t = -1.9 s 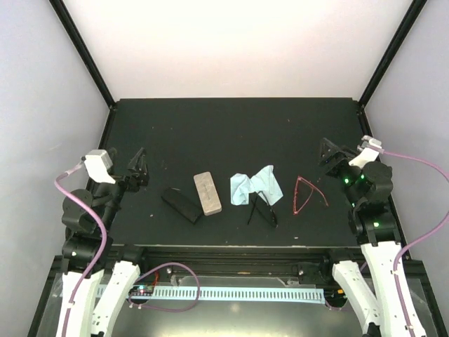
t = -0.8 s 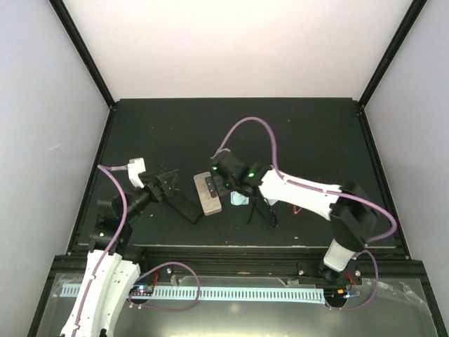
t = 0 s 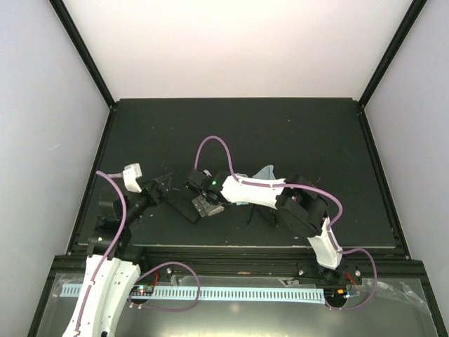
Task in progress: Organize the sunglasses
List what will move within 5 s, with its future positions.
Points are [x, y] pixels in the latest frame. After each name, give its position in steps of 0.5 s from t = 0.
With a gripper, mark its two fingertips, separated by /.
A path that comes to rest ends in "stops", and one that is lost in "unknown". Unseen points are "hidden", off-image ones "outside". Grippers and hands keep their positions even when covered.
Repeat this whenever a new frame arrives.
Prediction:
grey glasses case with green lining: [208, 193] [208, 193] [213, 163] [221, 166] [218, 178] [207, 180] [196, 173] [198, 162] [207, 157] [212, 153] [211, 159]
black glasses case: [182, 206] [182, 206] [182, 206] [182, 206] [167, 207] [161, 207] stops
left gripper: [172, 173]/[169, 192] [173, 173]/[170, 193] [191, 163]/[193, 167] [202, 177]/[207, 188] [186, 184]/[194, 195] [192, 178]/[197, 189] [203, 168]/[204, 175] [201, 159]/[201, 164] [202, 160]/[202, 164] [199, 163]/[199, 167] [191, 168]/[191, 173]
right gripper: [201, 216]/[220, 209] [211, 218]/[226, 210] [212, 176]/[217, 186] [218, 176]/[222, 185] [215, 187]/[220, 197] [206, 189]/[210, 196] [200, 178]/[199, 185] [205, 166]/[205, 171] [218, 158]/[218, 162] [223, 154]/[223, 158] [214, 161]/[213, 165]

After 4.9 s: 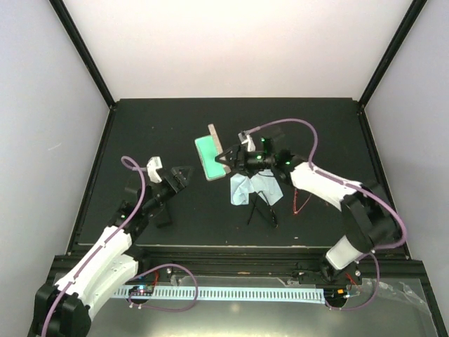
grey glasses case with green lining: [213, 154] [206, 173] [202, 180] [201, 180] [204, 180] [208, 175] [208, 169] stops
left gripper: [192, 167]/[191, 173] [190, 171]/[192, 175] [187, 176]/[191, 182] [184, 182]/[190, 191] [188, 189]/[192, 200] [205, 181]/[208, 191] [208, 176]/[212, 185] [202, 176]/[206, 184] [199, 174]/[202, 180] [198, 175]/[201, 180] [197, 177]/[200, 183]
right gripper: [216, 157]/[216, 161] [207, 173]/[206, 178] [205, 179]/[203, 184] [208, 178]/[207, 183] [234, 174]/[235, 185] [249, 188]/[252, 199] [240, 194]/[246, 200] [231, 204]/[241, 200] [231, 203]/[242, 198] stops

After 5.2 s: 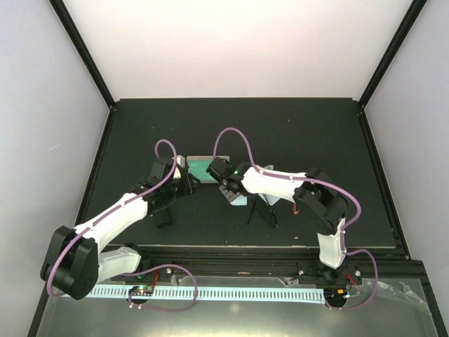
light blue cleaning cloth: [240, 190] [237, 193] [210, 188] [215, 216] [214, 214] [214, 209] [219, 210] [225, 210] [229, 210] stops
left gripper: [196, 178]/[200, 184] [192, 185]/[195, 194] [194, 184]/[196, 192] [187, 191]/[191, 201] [194, 196]/[198, 205] [197, 197]/[200, 206] [203, 198]/[206, 206] [209, 199]/[211, 206] [217, 201]/[220, 206] [227, 197]/[226, 204] [226, 200]/[224, 209]
right gripper: [231, 201]/[237, 197] [231, 206]/[238, 203] [213, 188]/[215, 195] [220, 232]/[225, 233] [216, 223]/[220, 223] [212, 210]/[216, 212] [222, 213]/[227, 215] [232, 216]/[239, 217] [237, 218]/[244, 219] [239, 218]/[246, 218] [240, 217]/[247, 218]

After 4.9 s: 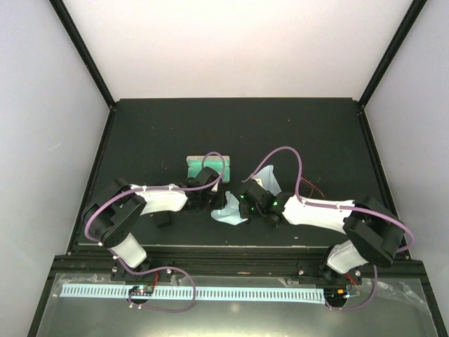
light blue cleaning cloth: [229, 210] [229, 210] [229, 210] [216, 215] [210, 214] [204, 212] stops
left gripper: [227, 199]/[224, 209] [223, 201]/[221, 211] [224, 201]/[222, 212] [208, 210]/[206, 219] [201, 208]/[200, 216] [194, 206]/[194, 213] [195, 208]/[194, 215] [194, 209]/[194, 216] [193, 211]/[192, 218] [192, 209]/[191, 216] [192, 203]/[191, 212]
right gripper: [241, 217]/[247, 218] [239, 217]/[246, 218] [239, 218]/[246, 218] [233, 215]/[238, 216] [222, 215]/[227, 219] [210, 216]/[215, 222] [207, 211]/[211, 218] [218, 210]/[224, 210] [200, 214]/[205, 221] [206, 213]/[213, 213] [215, 206]/[221, 206]

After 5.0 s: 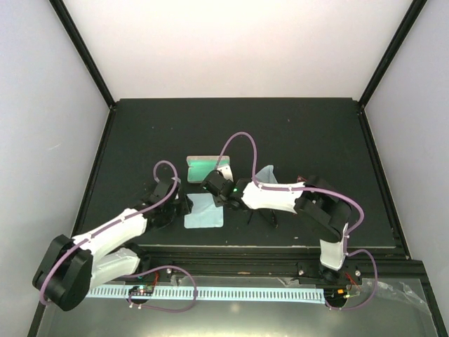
left gripper: [192, 203]/[191, 212] [188, 198]/[187, 207] [189, 199]/[187, 208] [191, 199]/[189, 207] [191, 195]/[189, 202] [192, 194]/[189, 200] [190, 195]/[188, 201] [191, 196]/[189, 201] [189, 198]/[187, 203] [188, 202]/[186, 206] [189, 207]/[187, 211]
right gripper: [215, 206]/[222, 205] [214, 213]/[219, 215] [221, 220]/[228, 223] [228, 220]/[236, 217] [219, 210]/[226, 209] [215, 206]/[222, 205] [215, 206]/[222, 205] [215, 207]/[221, 206] [215, 204]/[221, 203] [217, 204]/[221, 204] [220, 209]/[224, 209]

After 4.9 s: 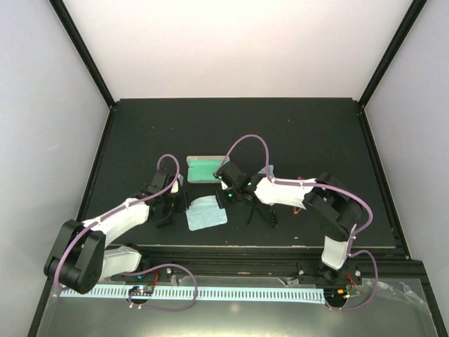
left gripper: [189, 206]/[187, 210] [189, 210]/[187, 214] [190, 214]/[188, 217] [191, 214]/[189, 218] [191, 214]/[189, 218] [193, 215]/[190, 219] [196, 214]/[194, 219] [198, 213]/[195, 218] [197, 213]/[194, 219] [195, 212]/[193, 218] [194, 211]/[191, 217]
right gripper: [219, 208]/[223, 208] [221, 211]/[225, 211] [223, 213]/[227, 213] [224, 215]/[227, 215] [224, 217]/[227, 217] [224, 220]/[229, 222] [221, 220]/[227, 225] [211, 217]/[218, 223] [207, 216]/[212, 222] stops

